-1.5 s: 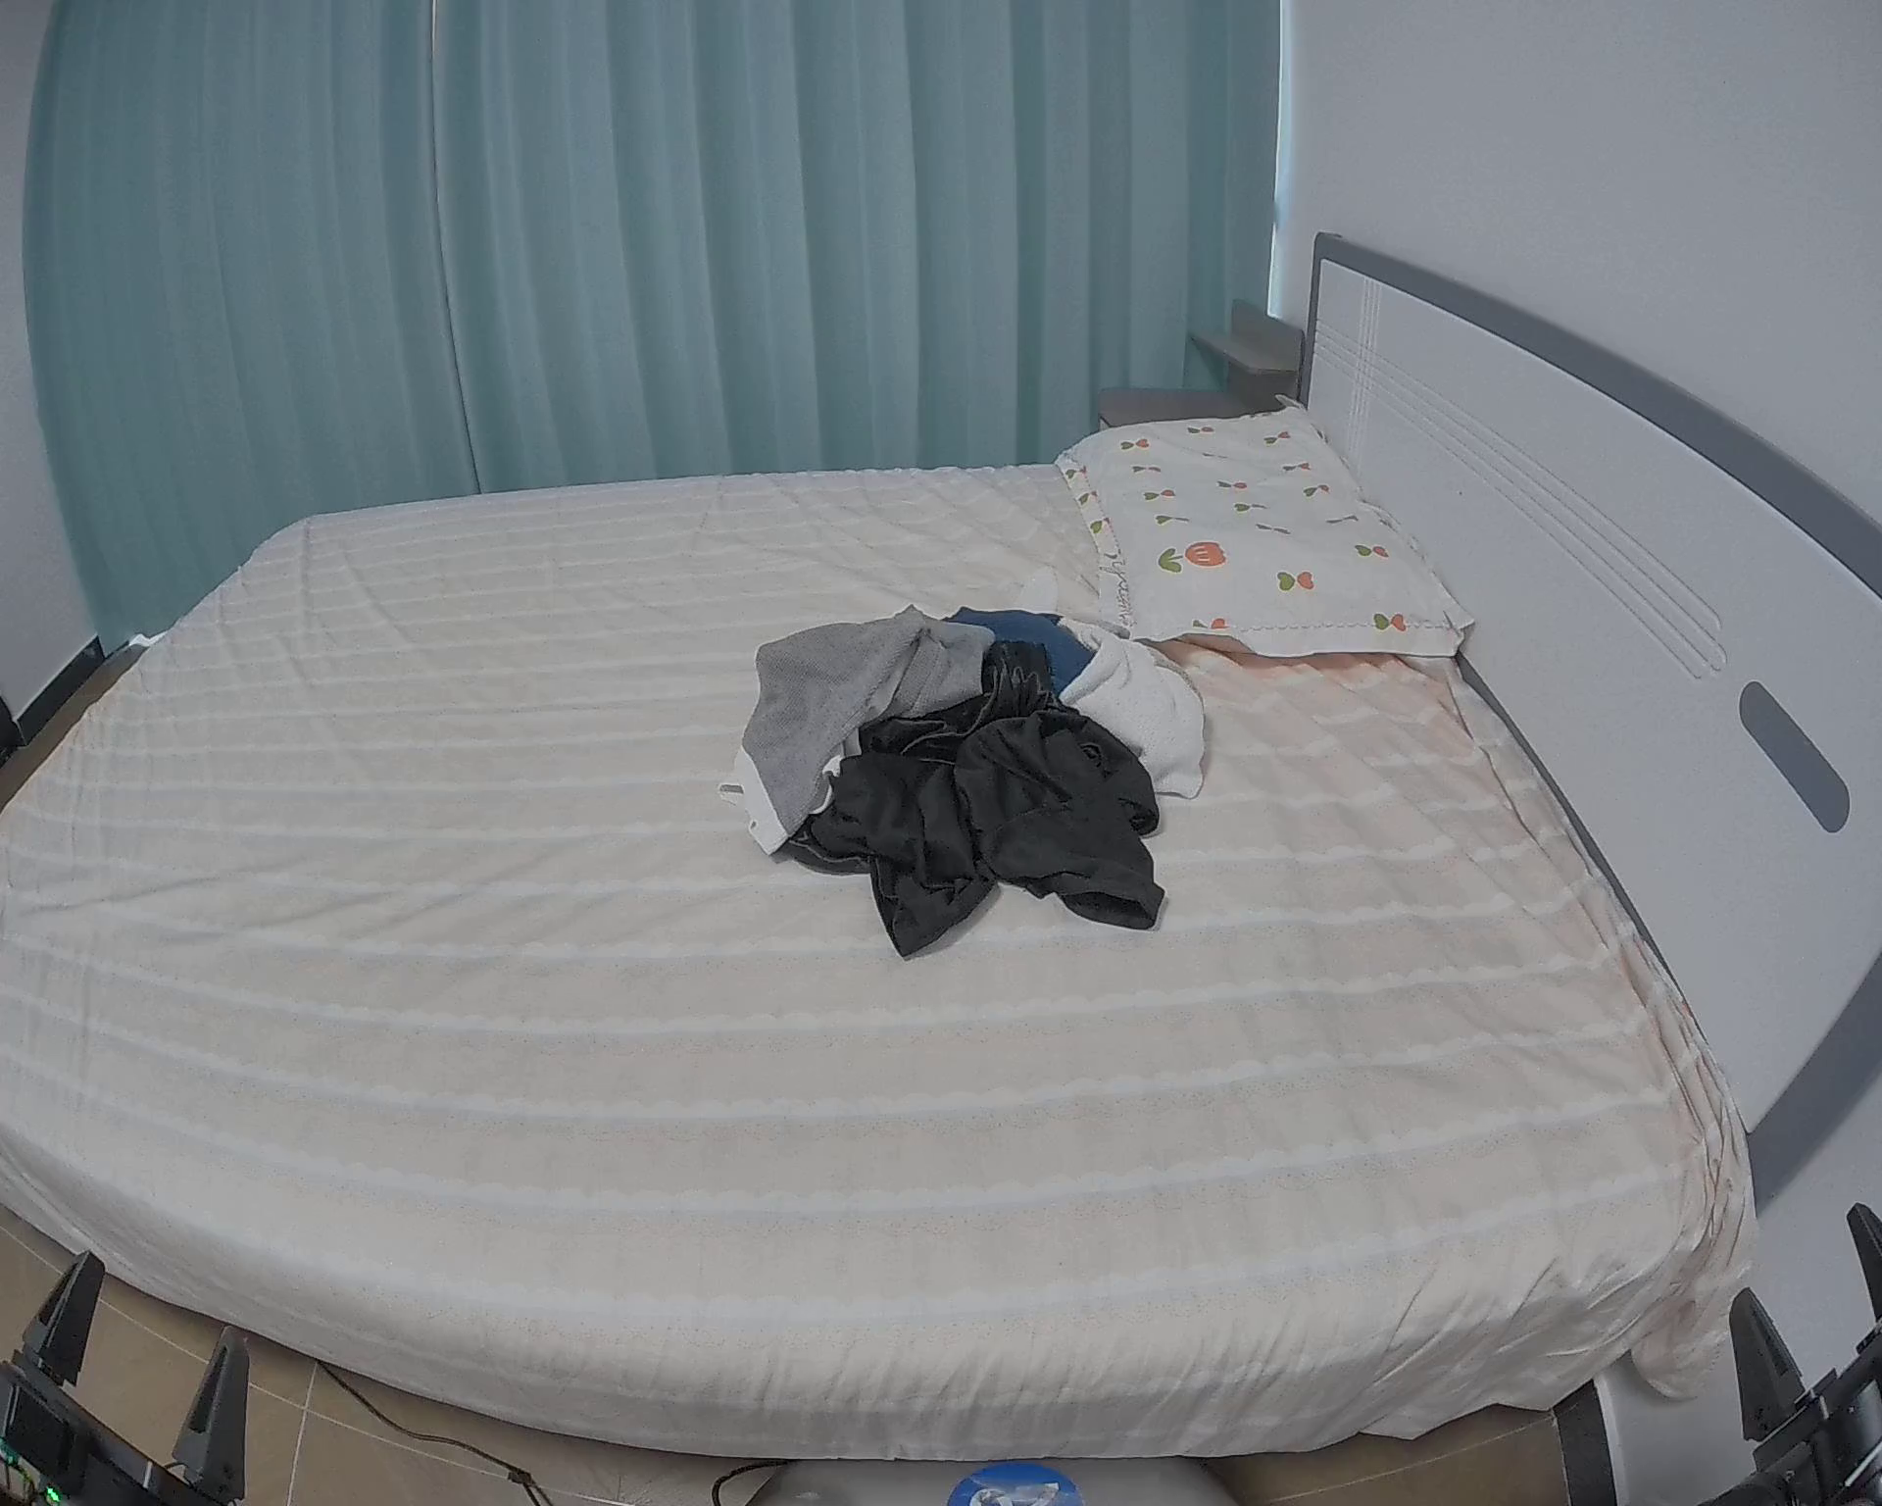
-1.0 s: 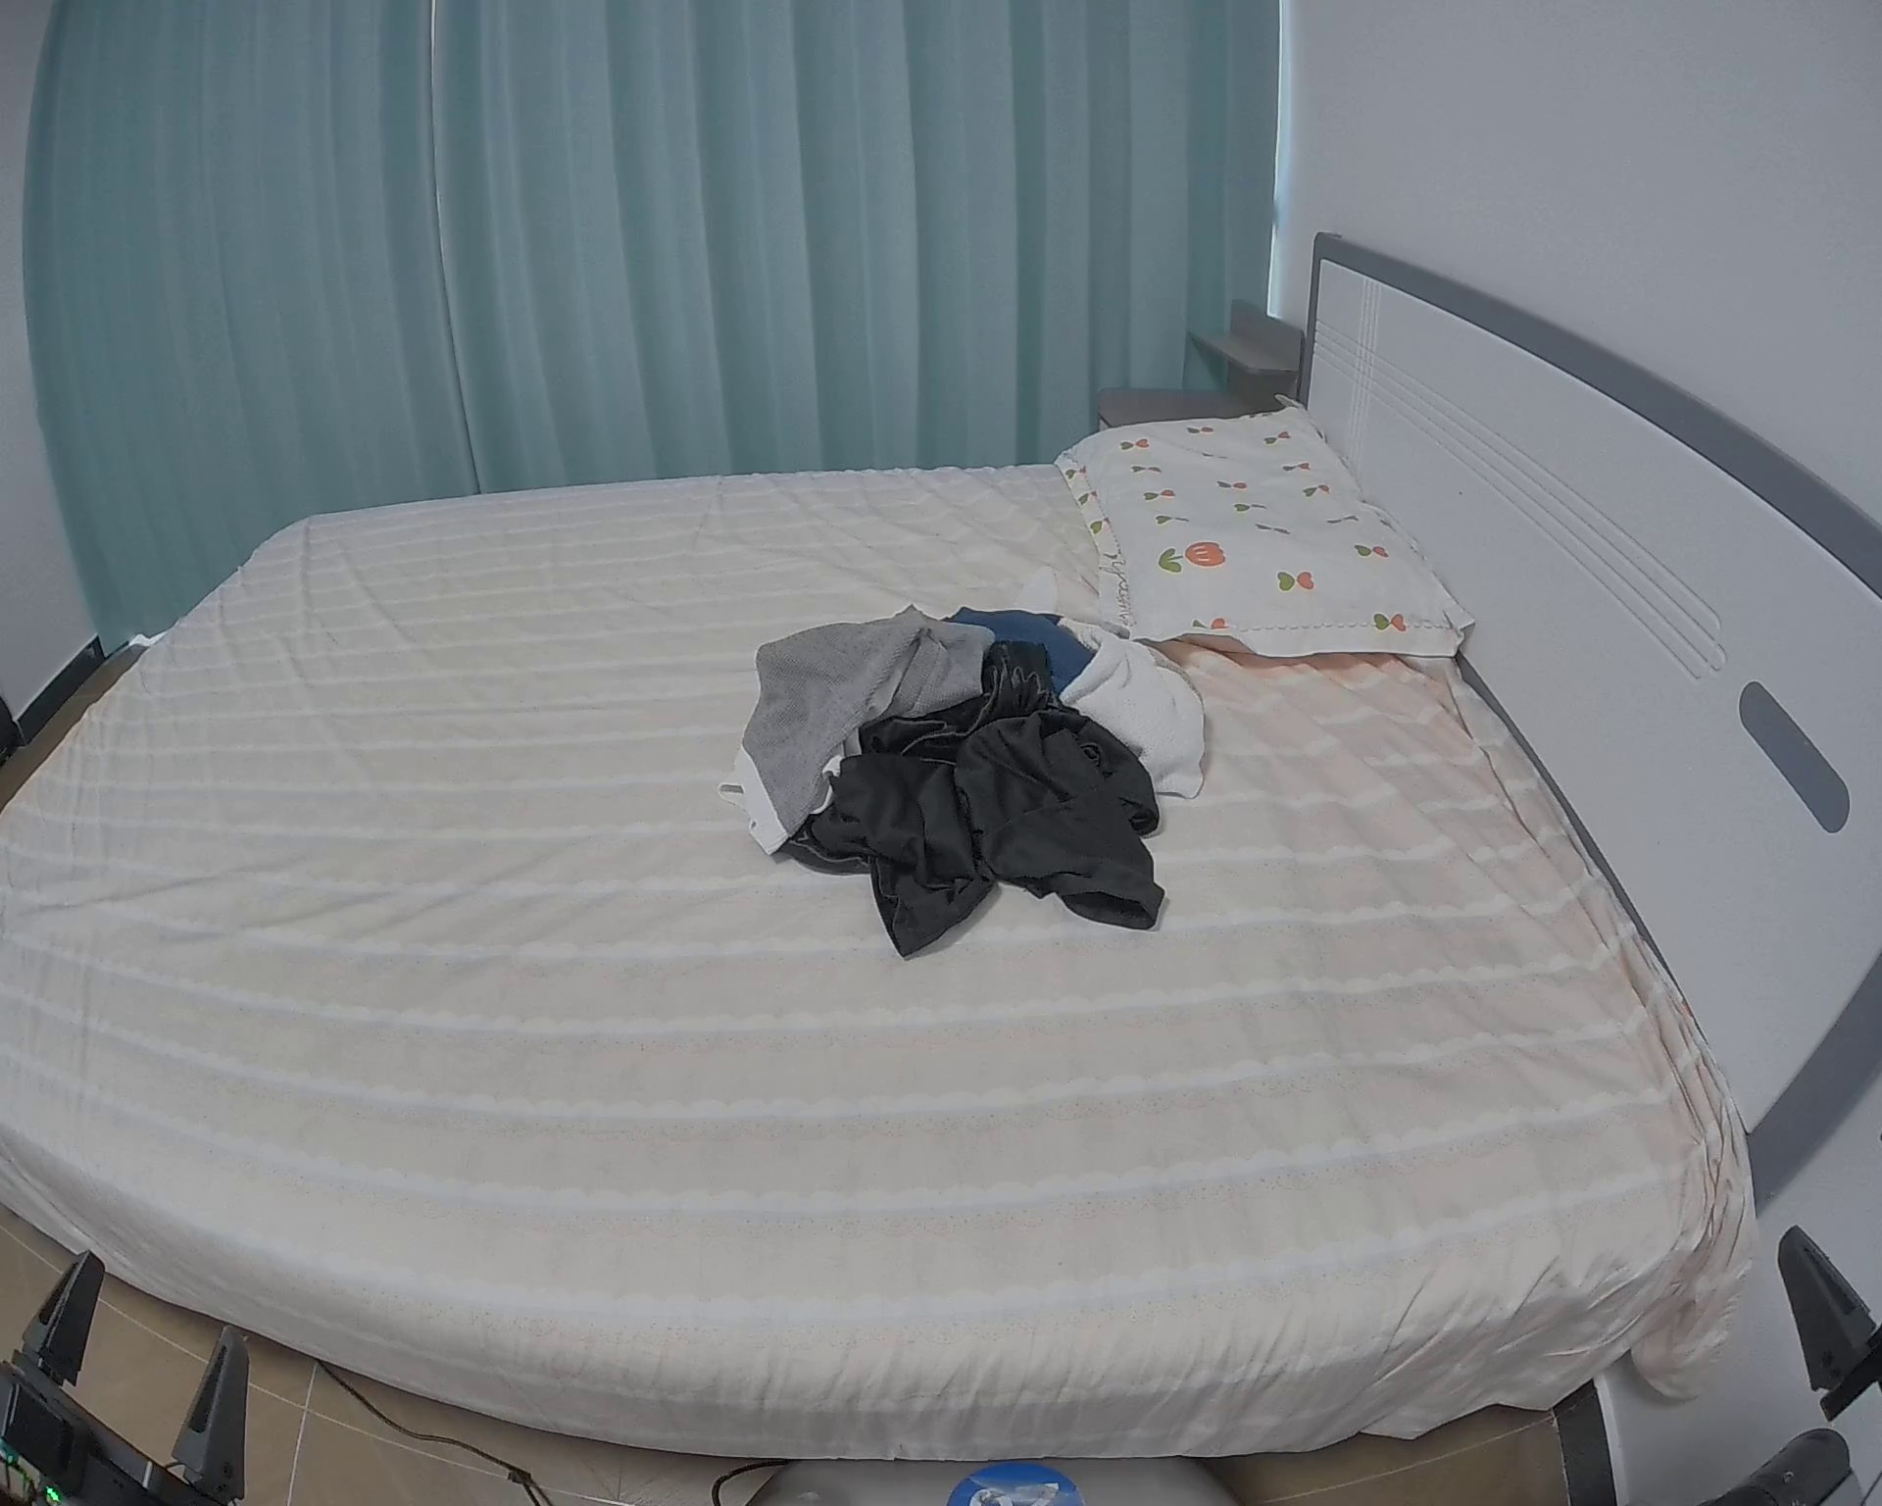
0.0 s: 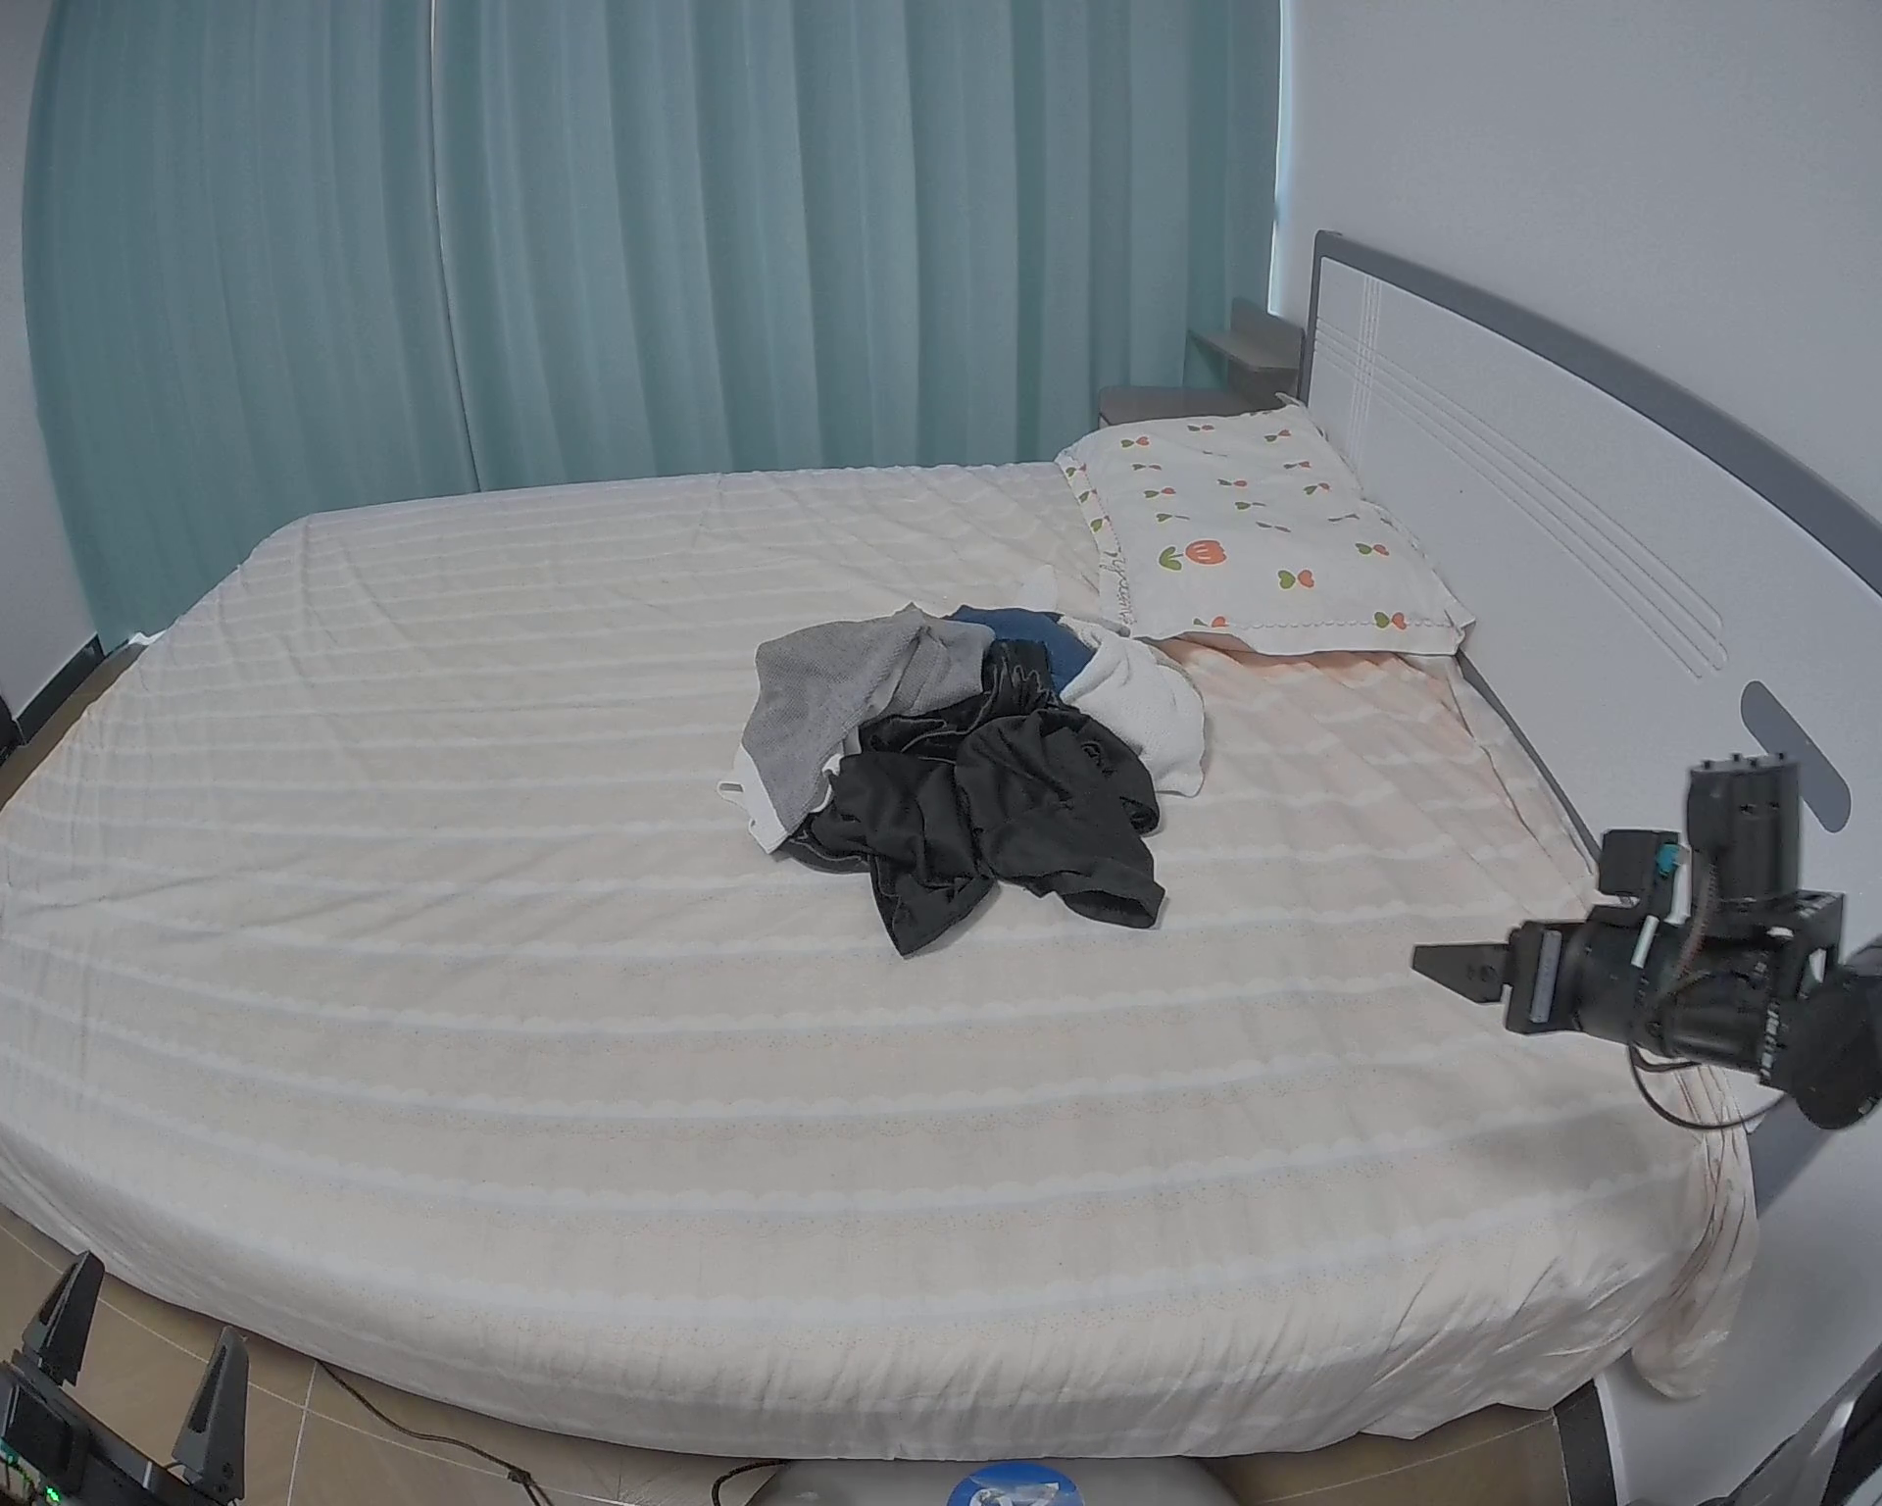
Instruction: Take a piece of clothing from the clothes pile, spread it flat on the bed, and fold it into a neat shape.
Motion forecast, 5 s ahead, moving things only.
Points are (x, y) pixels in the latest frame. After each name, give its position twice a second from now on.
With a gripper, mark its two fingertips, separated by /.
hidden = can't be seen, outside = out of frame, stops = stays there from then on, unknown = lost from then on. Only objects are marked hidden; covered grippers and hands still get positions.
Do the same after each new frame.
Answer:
black T-shirt: (991, 818) (991, 818) (991, 818) (991, 818) (995, 823) (1003, 836) (1019, 853) (1035, 870) (1038, 874) (1038, 874) (1057, 878)
robot's right gripper: (1410, 934)/(1526, 937) (1217, 831)/(1328, 863) (1120, 830)/(1220, 876) (1105, 847)/(1199, 897) (1132, 898)/(1137, 901) (1156, 983)/(1161, 984) (1214, 1080)/(1271, 1081) (1153, 984)/(1258, 1003) (1135, 949)/(1230, 982) (1169, 964)/(1185, 971) (1195, 937)/(1200, 941)

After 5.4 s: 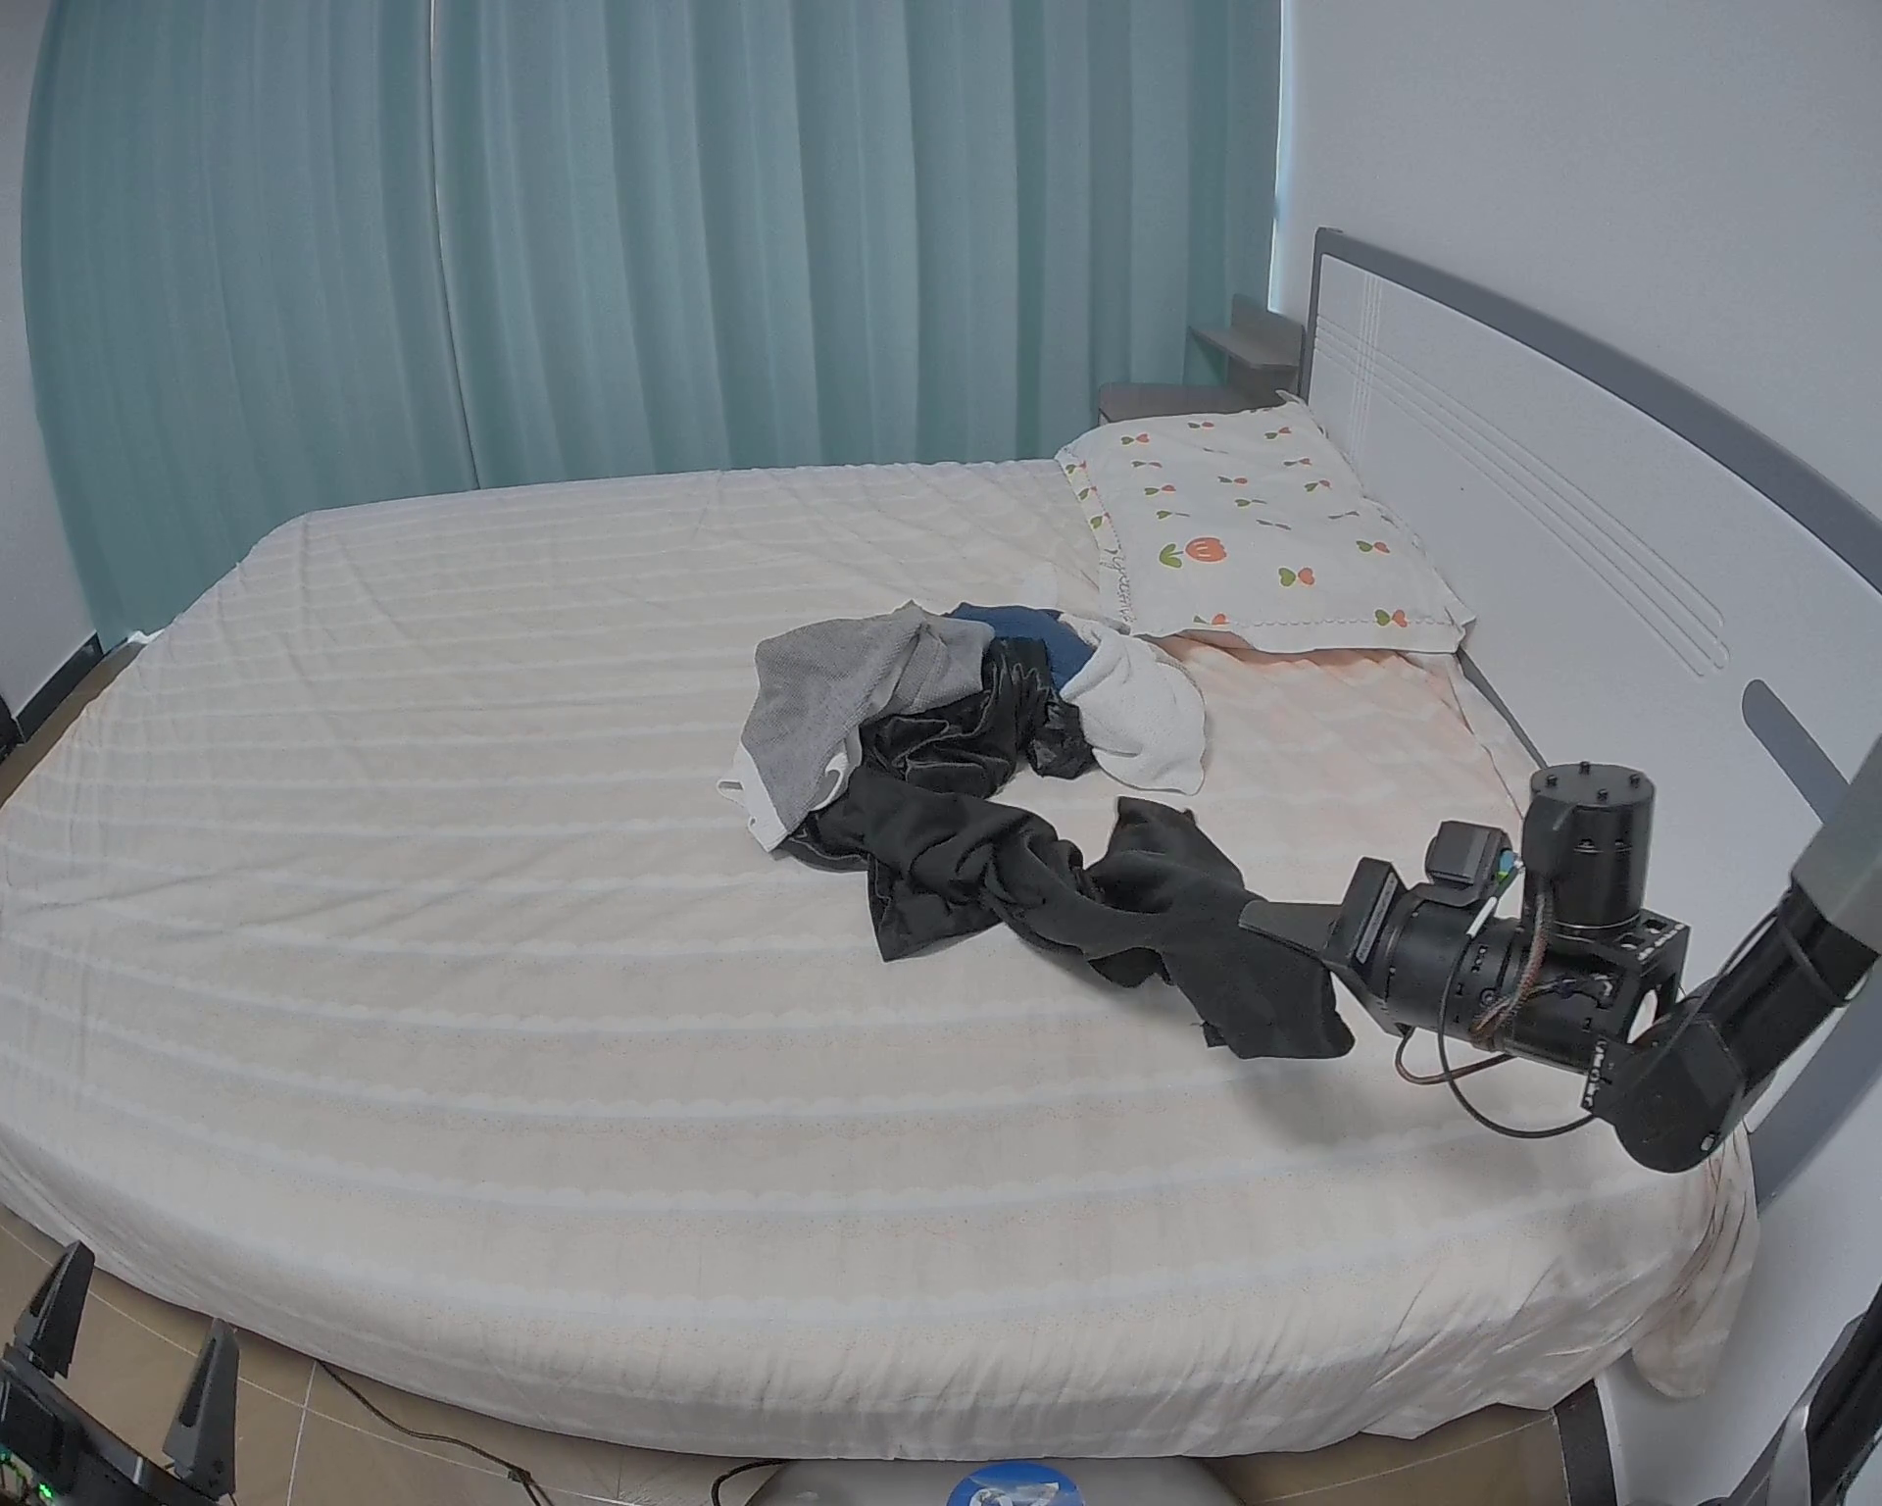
black T-shirt: (1088, 903) (1123, 918) (1143, 942) (1142, 947) (1136, 942) (1135, 932) (1153, 926) (1182, 931) (1212, 935) (1182, 965) (1125, 956)
robot's left gripper: (80, 1241)/(212, 1317) (78, 1080)/(207, 1156) (360, 1022)/(512, 1076) (659, 988)/(809, 1004) (838, 955)/(980, 967) (898, 961)/(1037, 977) (900, 925)/(1038, 933) (872, 979)/(1005, 980) (919, 1009)/(942, 1008) (912, 941)/(922, 939) (809, 695)/(820, 689)
robot's right gripper: (1257, 897)/(1261, 902) (1293, 843)/(1297, 849) (1290, 859)/(1295, 863) (1271, 861)/(1276, 866) (1257, 819)/(1262, 824) (1237, 777)/(1243, 782) (1299, 682)/(1304, 689) (1439, 539)/(1441, 548) (1380, 617)/(1384, 625) (1323, 695)/(1328, 702) (1321, 523)/(1327, 530)

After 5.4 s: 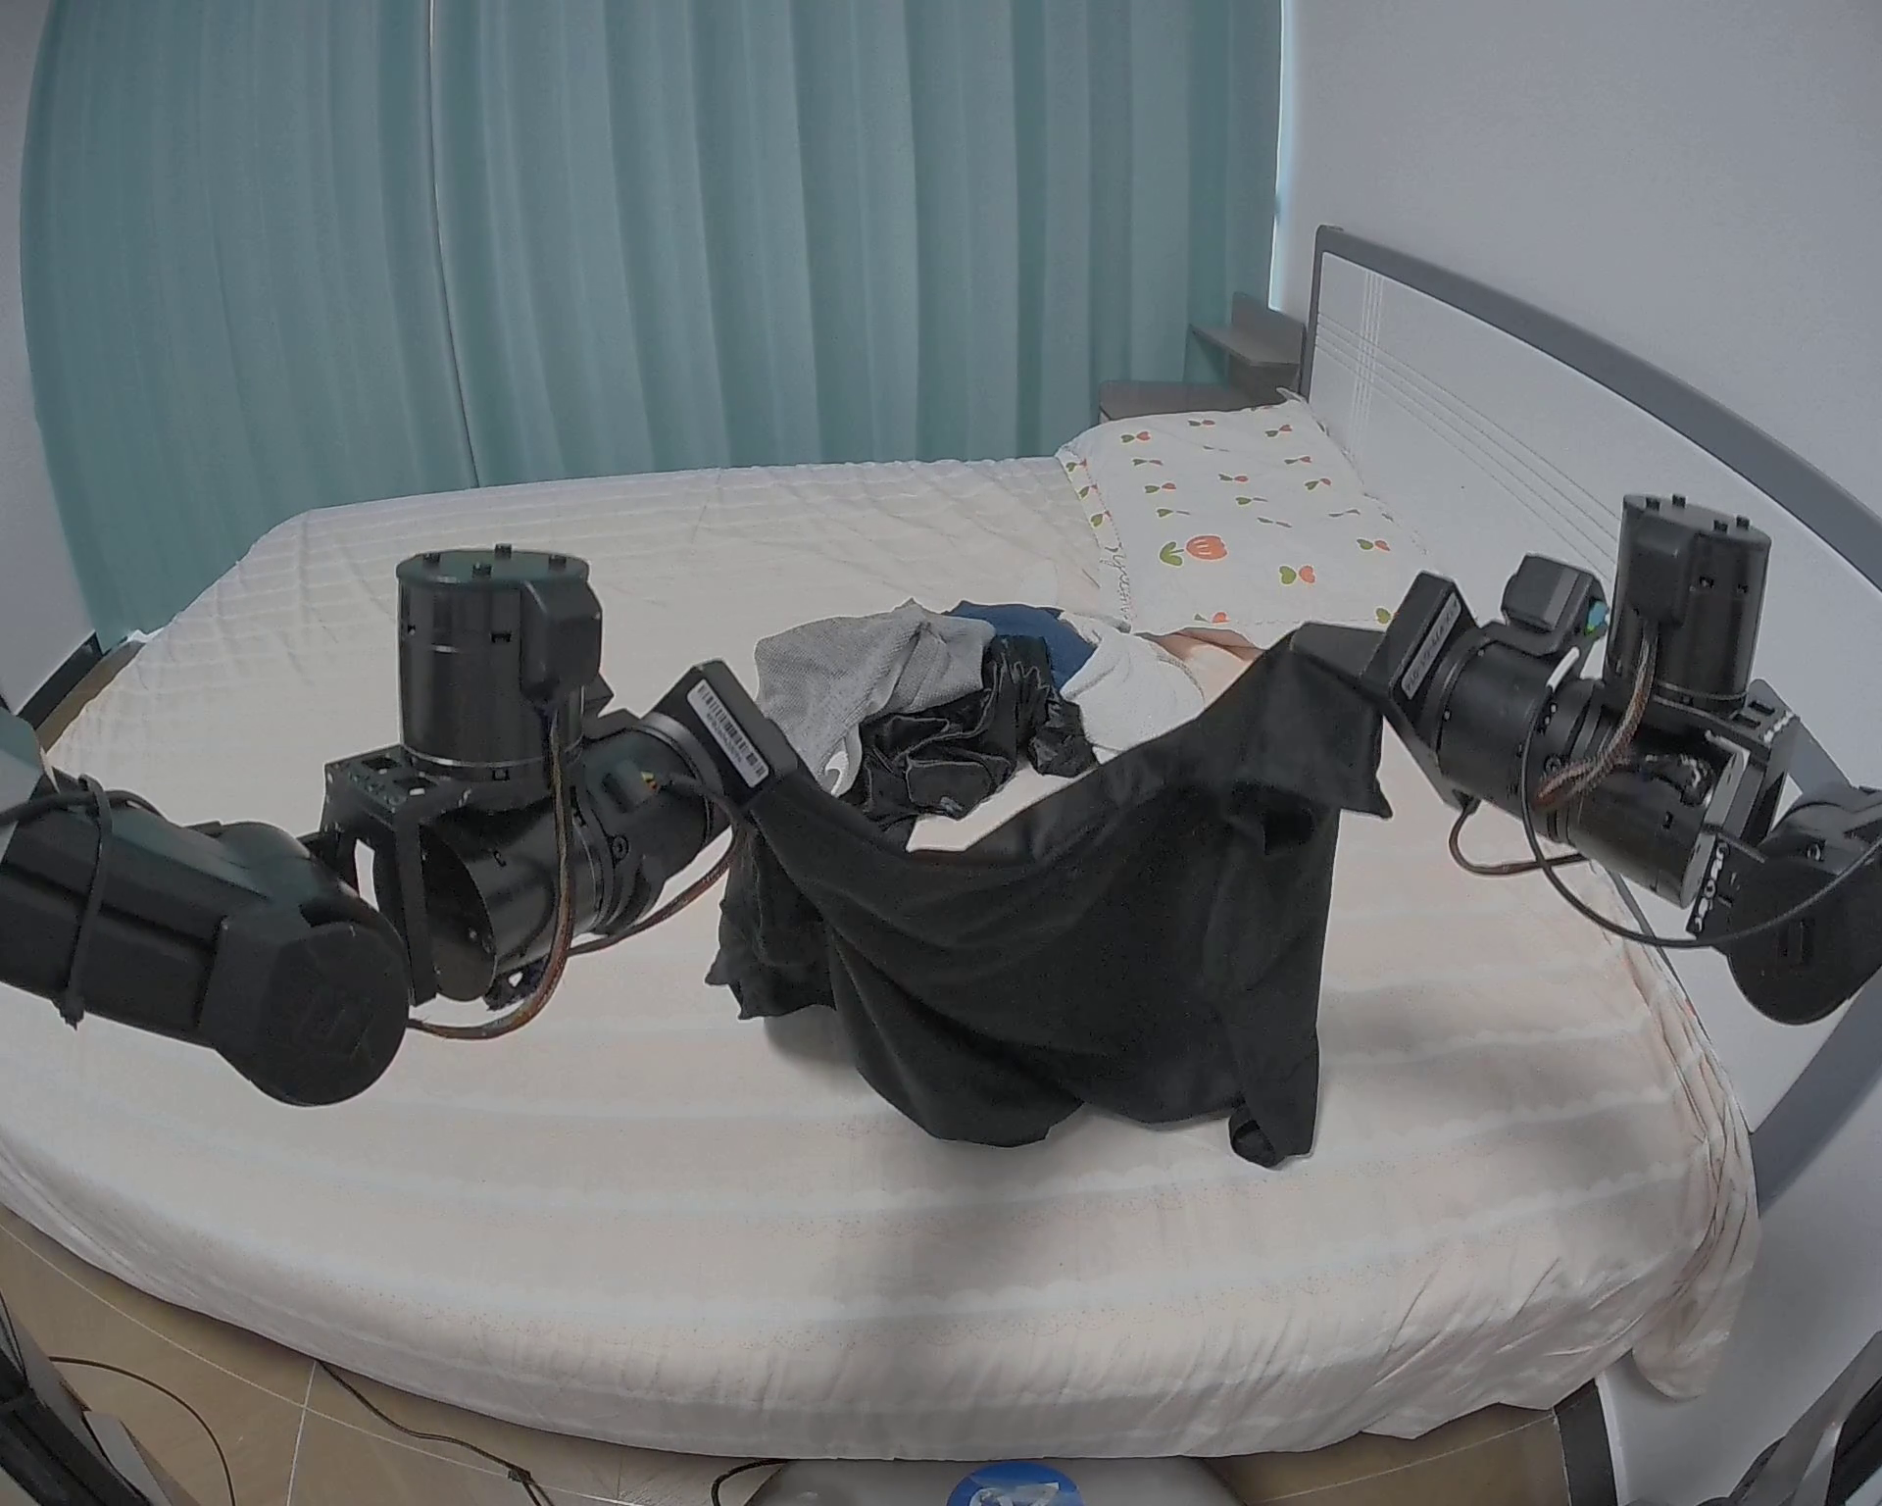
black T-shirt: (1064, 930) (1056, 984) (1053, 1008) (1067, 1005) (1076, 996) (1074, 983) (1074, 975) (1080, 980) (1086, 988) (1102, 1005) (1123, 1019)
robot's left gripper: (759, 759)/(768, 751) (763, 896)/(770, 889) (755, 951)/(762, 943) (739, 941)/(746, 934) (725, 911)/(732, 903) (703, 877)/(710, 869) (675, 846)/(682, 837) (673, 846)/(680, 837) (672, 857)/(679, 848) (704, 915)/(712, 907) (727, 971)/(736, 964)
robot's right gripper: (1307, 646)/(1313, 653) (1294, 800)/(1299, 806) (1271, 836)/(1276, 841) (1277, 828)/(1283, 834) (1288, 817)/(1294, 823) (1300, 766)/(1307, 772) (1293, 764)/(1300, 770) (1272, 751)/(1278, 757) (1273, 748)/(1279, 753) (1328, 778)/(1334, 783) (1411, 822)/(1417, 827)

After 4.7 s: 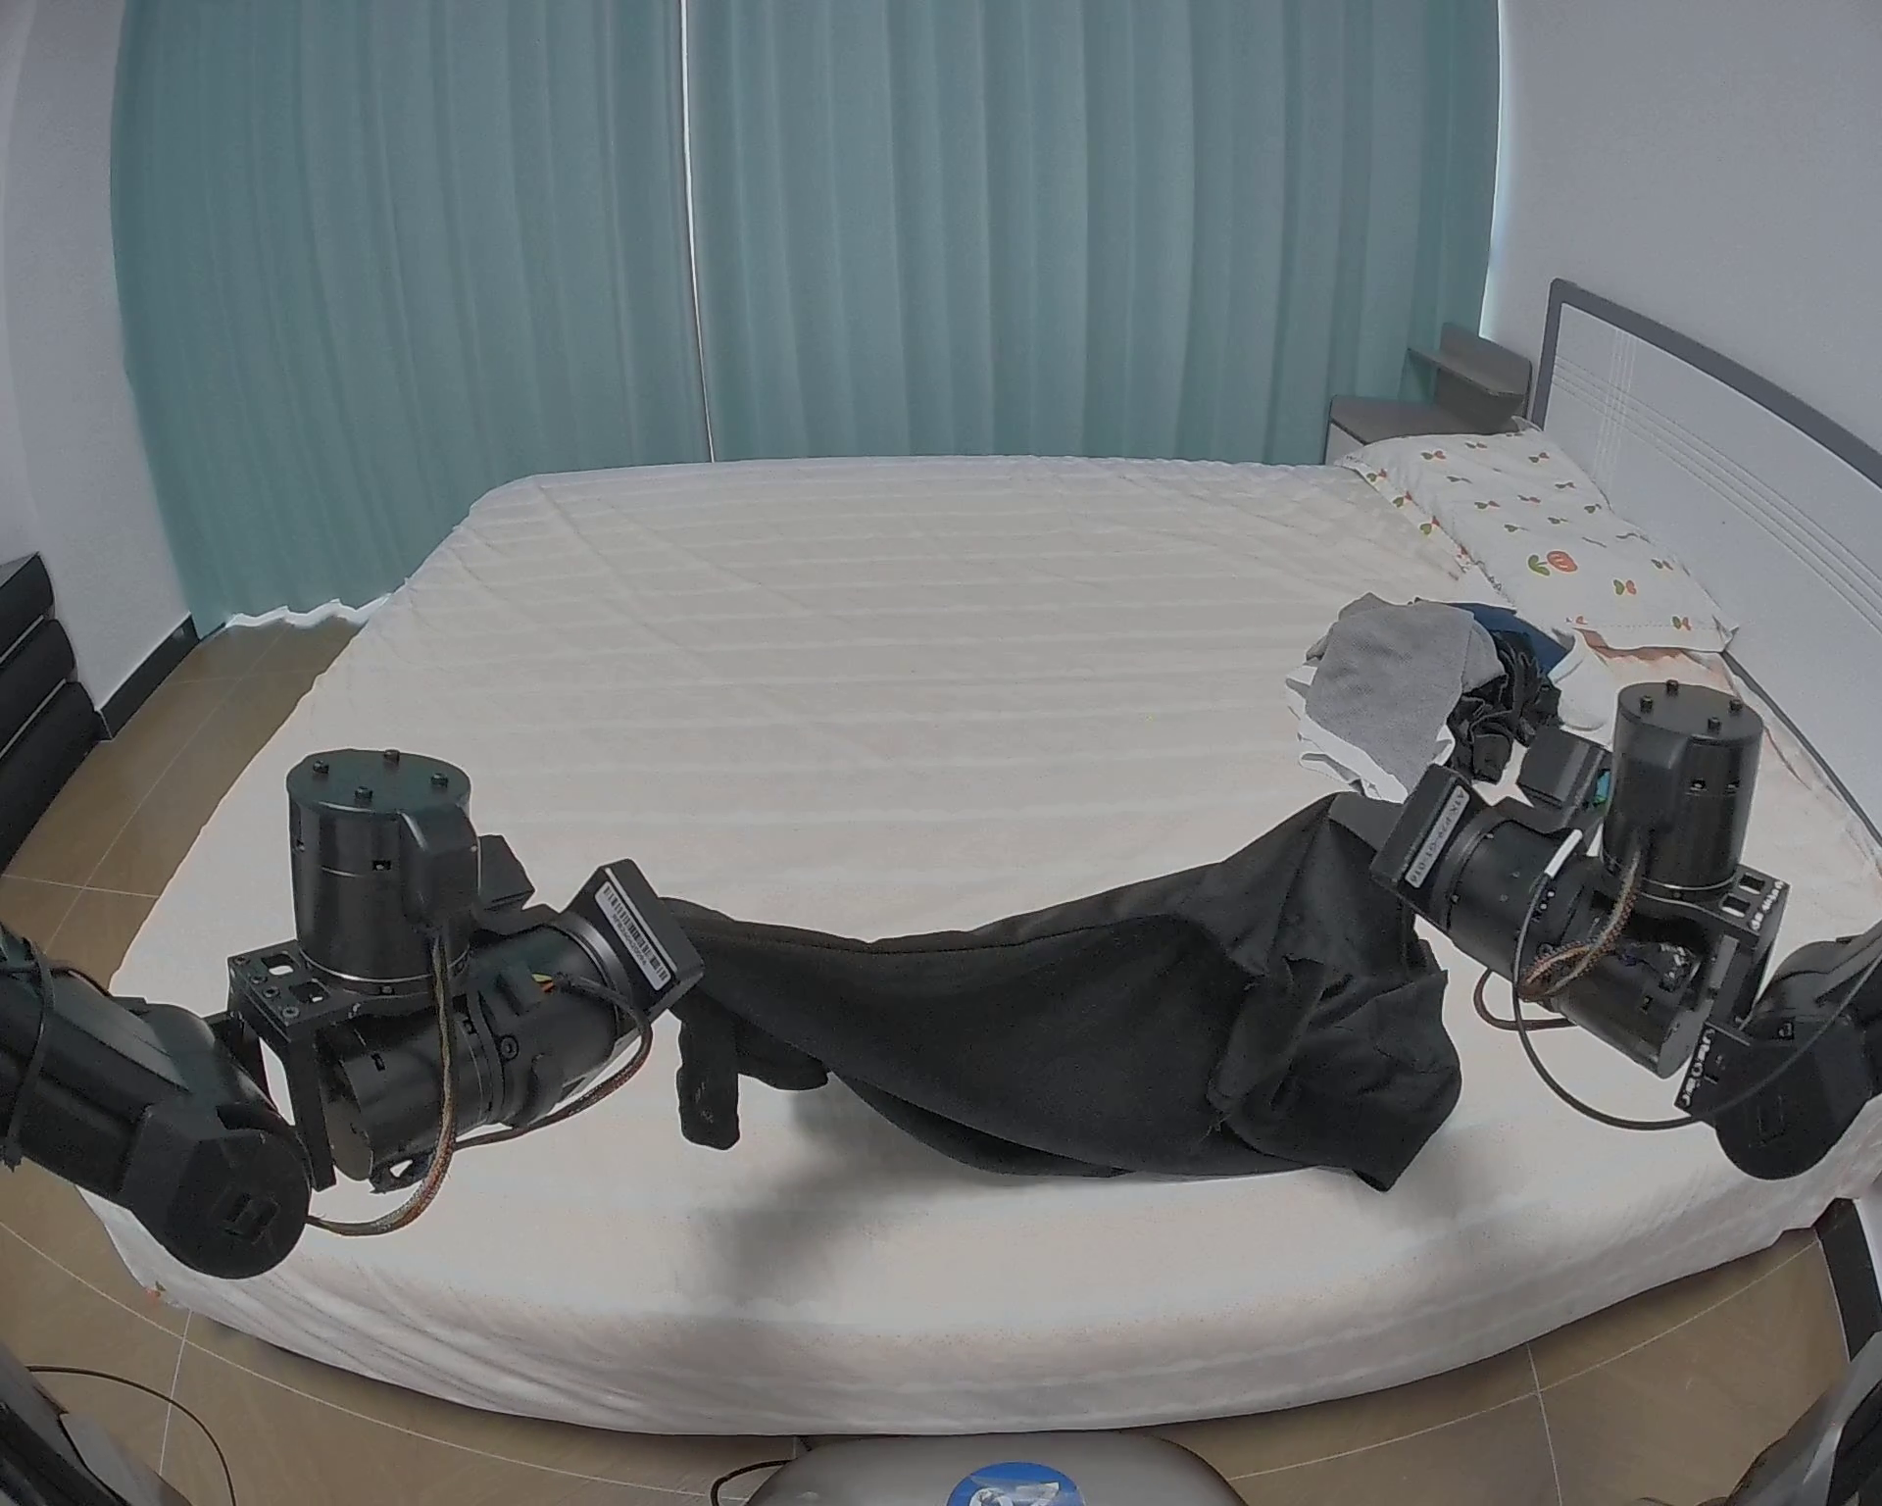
black T-shirt: (1112, 1015) (1122, 991) (1103, 872) (1091, 882) (1078, 891) (1072, 940) (1070, 1011) (1070, 1066) stops
robot's left gripper: (716, 940)/(724, 933) (722, 943)/(732, 936) (656, 590)/(666, 579) (679, 584)/(687, 574) (732, 663)/(739, 655) (773, 729)/(779, 723) (774, 797)/(802, 770) (724, 881)/(814, 802) (672, 915)/(761, 842) (621, 946)/(710, 866) (611, 1028)/(696, 940)
robot's right gripper: (1354, 798)/(1359, 803) (1469, 816)/(1474, 821) (1698, 247)/(1699, 258) (1528, 268)/(1532, 277) (1425, 380)/(1430, 386) (1385, 522)/(1390, 526) (1364, 623)/(1378, 636) (1300, 747)/(1390, 803) (1317, 814)/(1405, 864) (1307, 853)/(1398, 896) (1336, 899)/(1355, 907)

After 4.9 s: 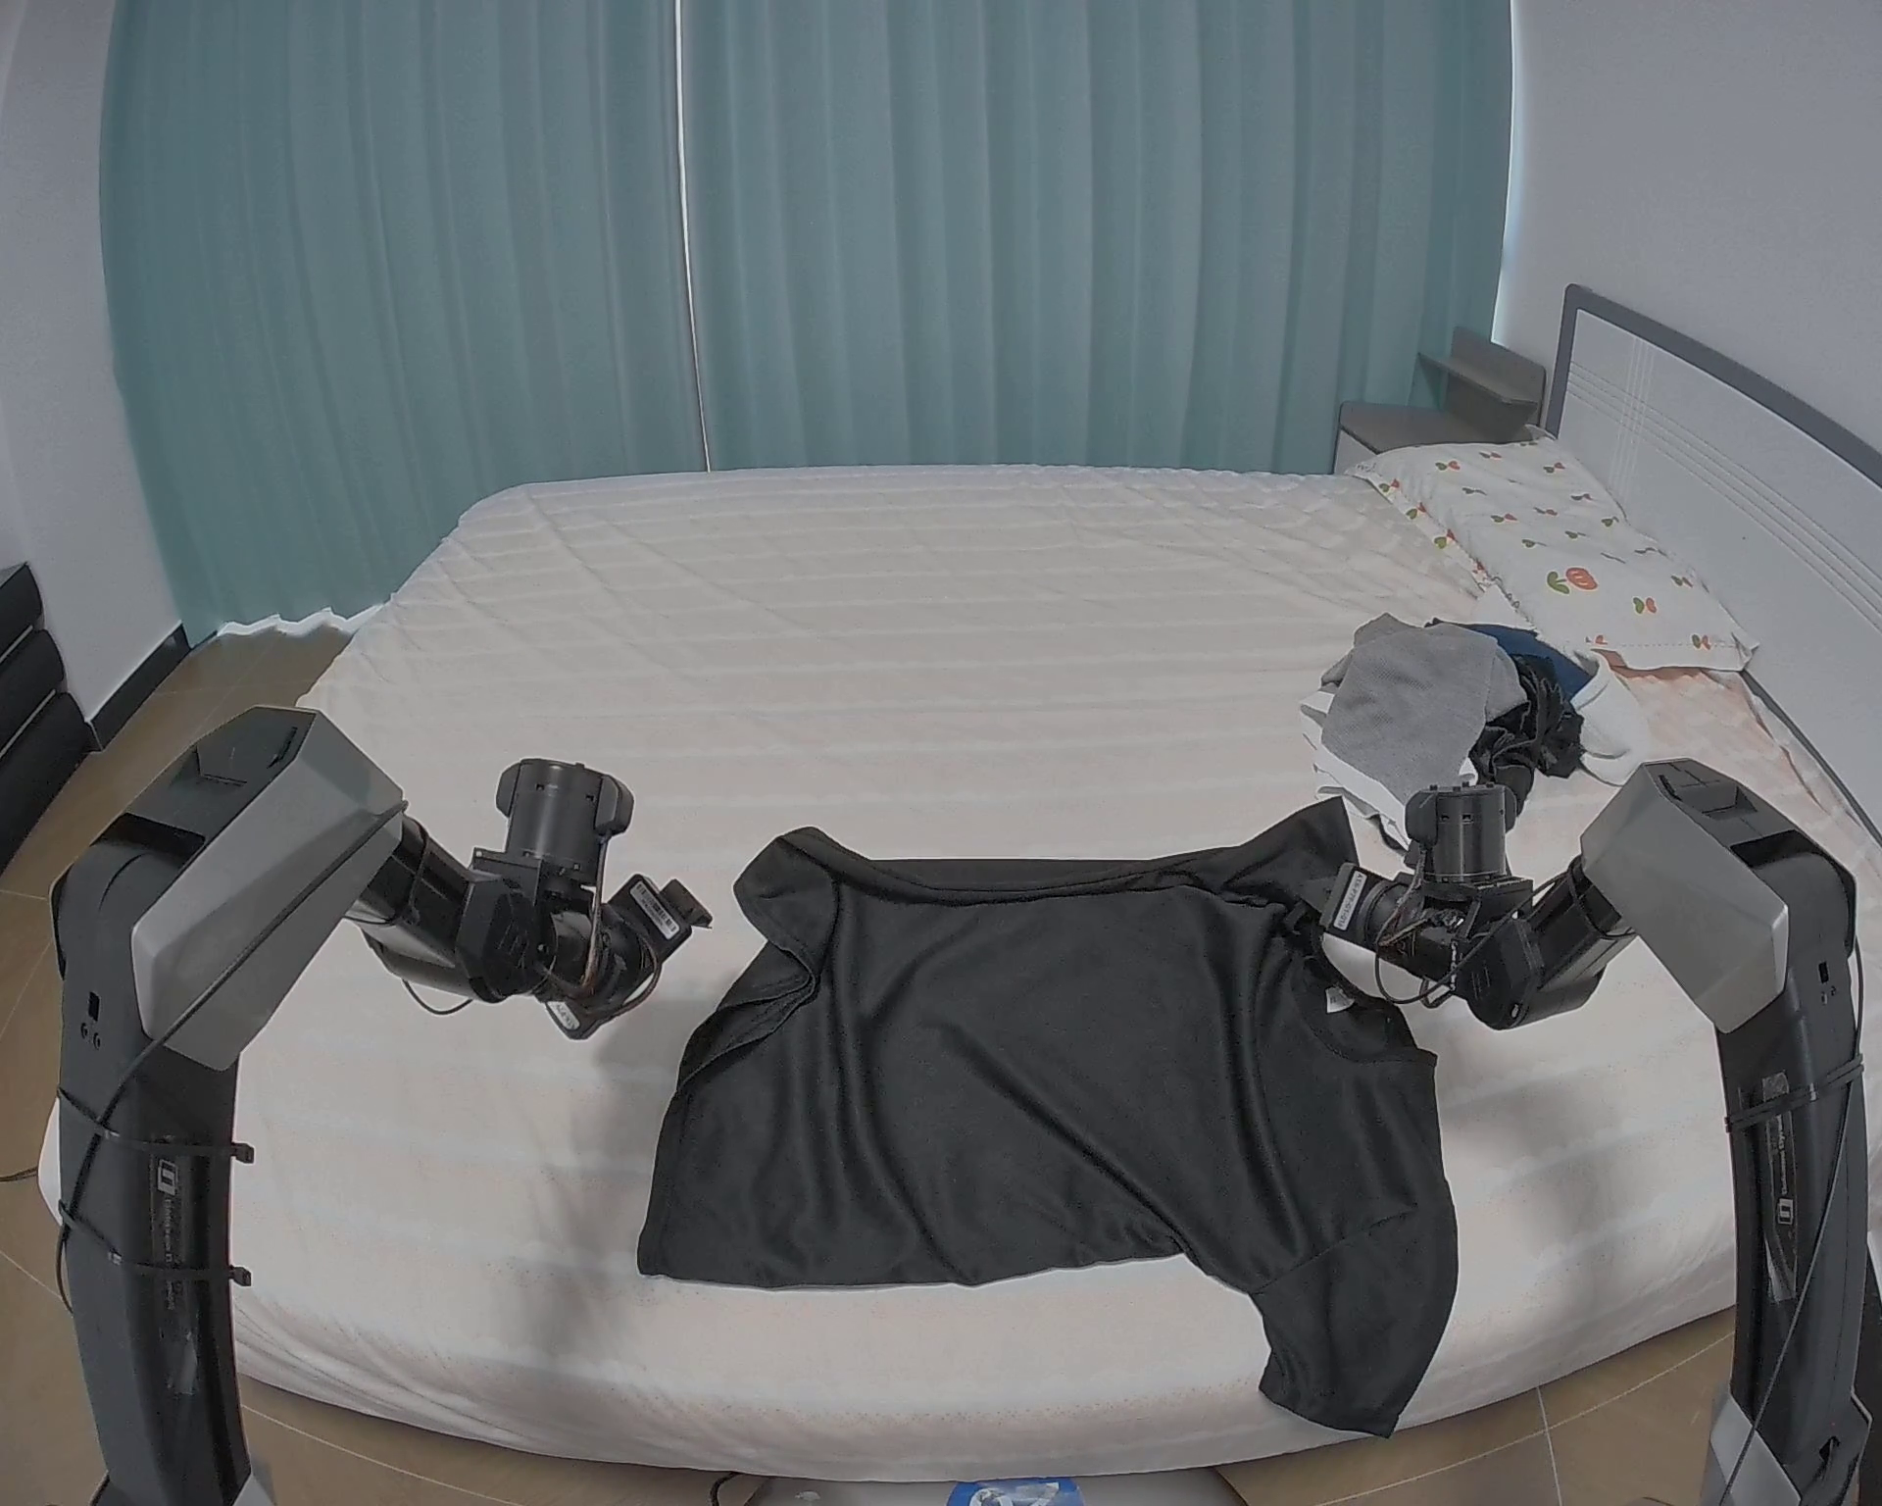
black T-shirt: (1070, 1080) (1073, 1074) (1078, 1074) (1079, 1074) (1077, 1048) (1076, 1025) (1076, 1004) (1076, 1000) (1071, 1005) (1070, 1008) (1076, 1026)
robot's left gripper: (613, 1009)/(700, 924) (600, 1079)/(684, 990) (600, 1115)/(687, 1029) (598, 1121)/(684, 1034) (606, 1136)/(696, 1049) (638, 1172)/(735, 1090) (650, 1155)/(752, 1081) (698, 1139)/(709, 1132) (638, 1155)/(643, 1151) (620, 1164)/(625, 1160) (620, 1214)/(626, 1211)
robot's right gripper: (1320, 885)/(1373, 909) (1389, 862)/(1394, 865) (1395, 822)/(1407, 829) (1379, 867)/(1459, 915) (1418, 1003)/(1494, 1067) (1412, 1055)/(1482, 1121) (1401, 1069)/(1472, 1133) (1391, 1087)/(1465, 1148) (1366, 1120)/(1446, 1173) (1400, 1186)/(1420, 1194) (1474, 1193)/(1479, 1194)

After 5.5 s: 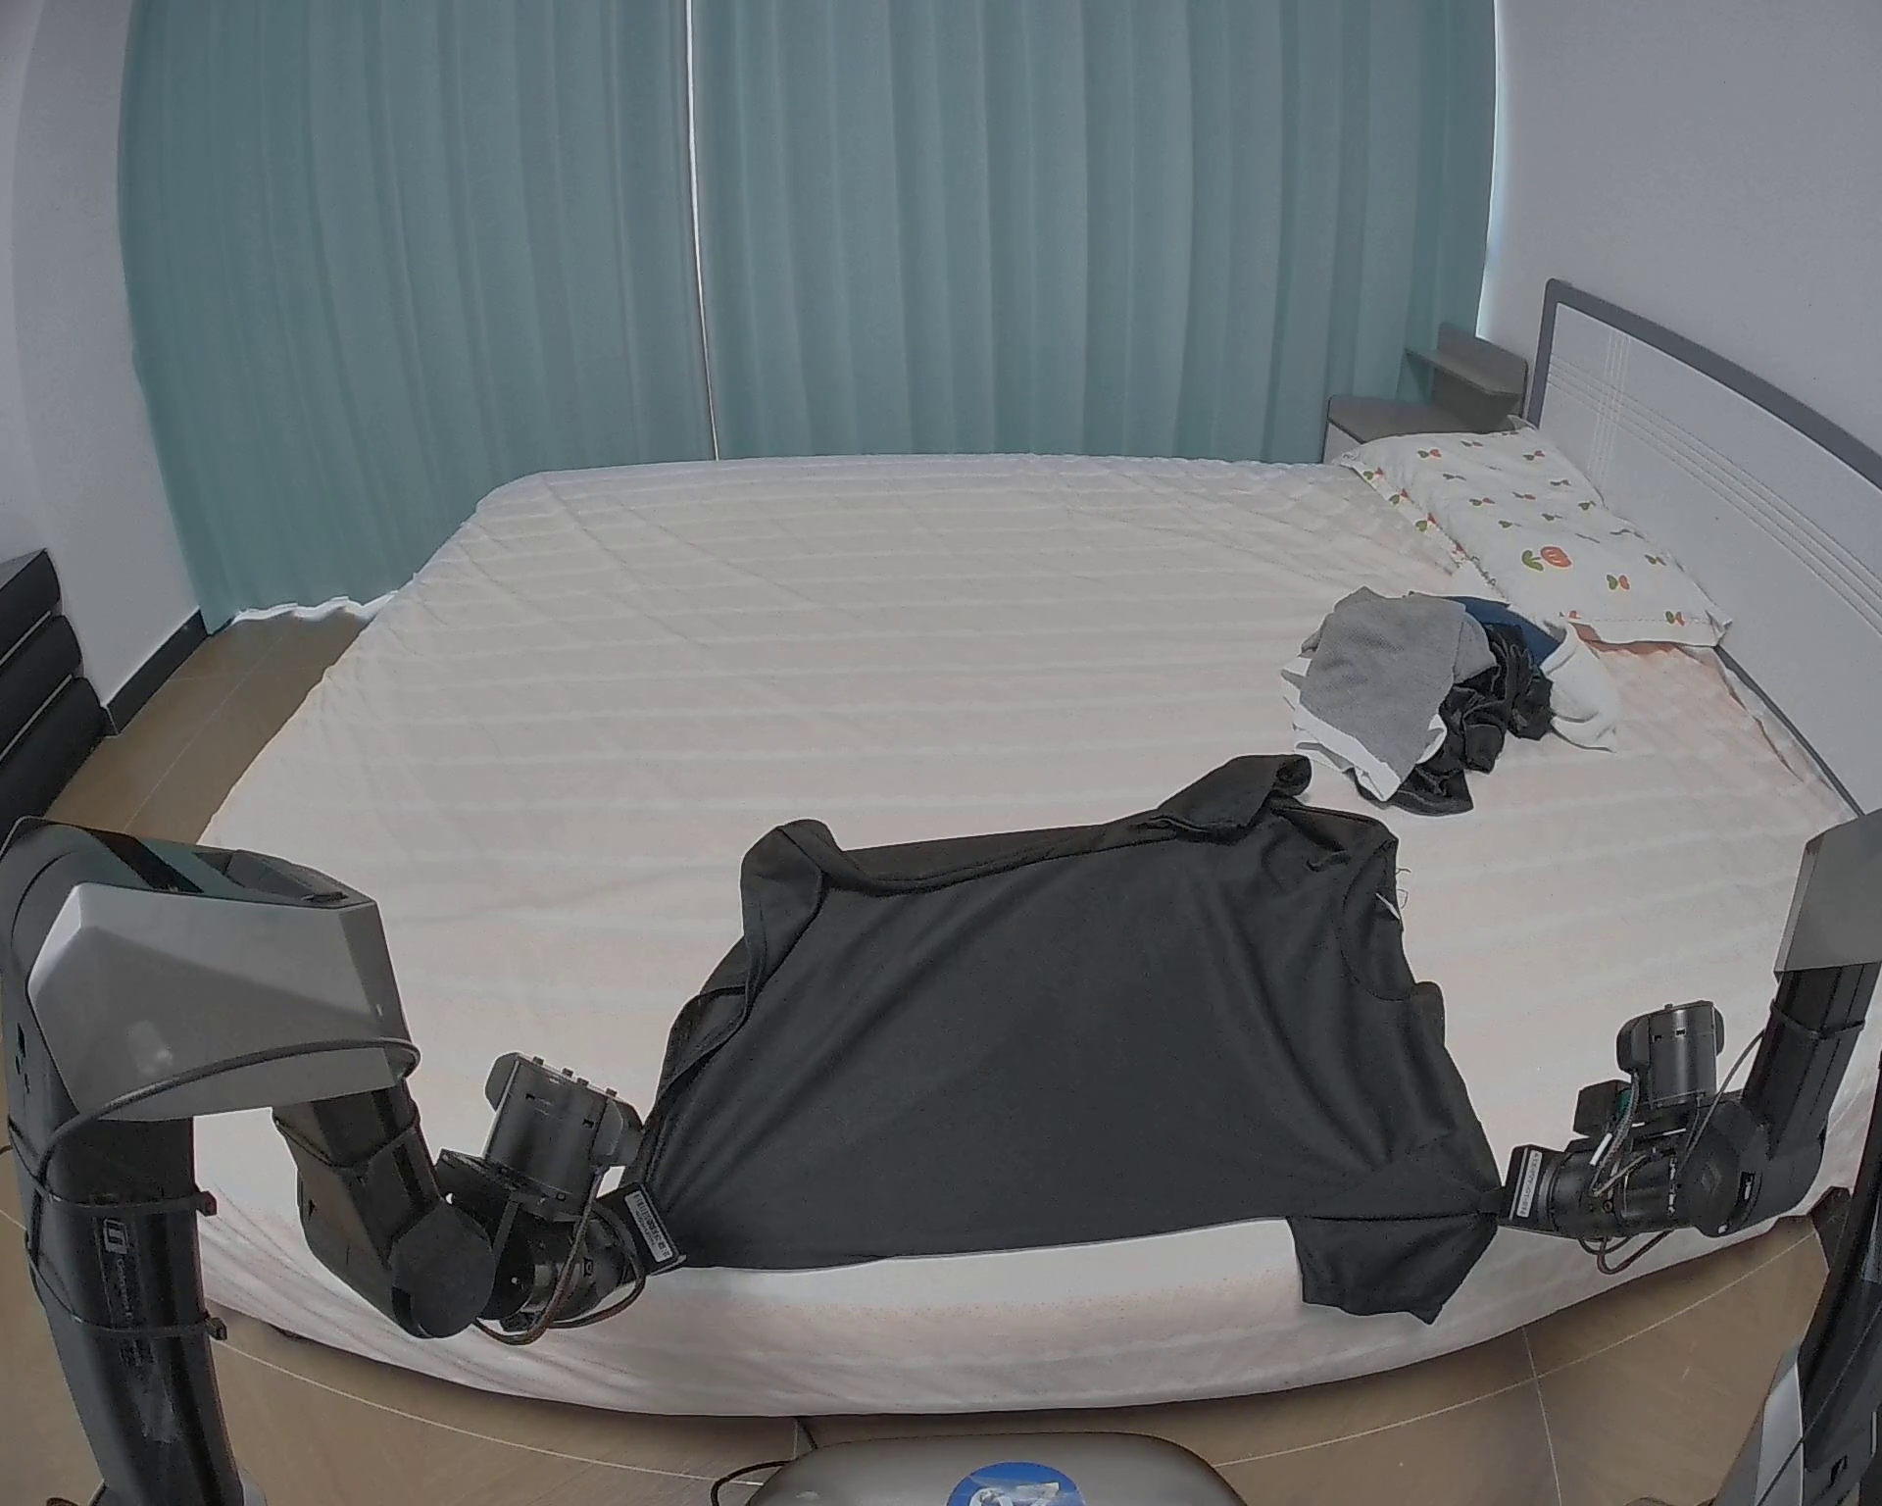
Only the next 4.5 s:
black T-shirt: (1082, 1047) (1080, 1067) (1078, 1087) (1076, 1106) (1012, 1106) (950, 1133) (928, 1158) (914, 1160) (914, 1134) (947, 1133)
robot's left gripper: (633, 1245)/(642, 1241) (585, 1218)/(699, 1154) (591, 1156)/(691, 1070) (590, 1132)/(680, 1036) (591, 1129)/(681, 1033) (580, 1101)/(658, 994) (557, 1065)/(637, 965) (555, 1101)/(635, 1001) stops
robot's right gripper: (1490, 1193)/(1495, 1194) (1454, 1122)/(1539, 1159) (1452, 1055)/(1530, 1109) (1445, 1057)/(1524, 1110) (1440, 1059)/(1520, 1112) (1435, 1065)/(1515, 1117) stops

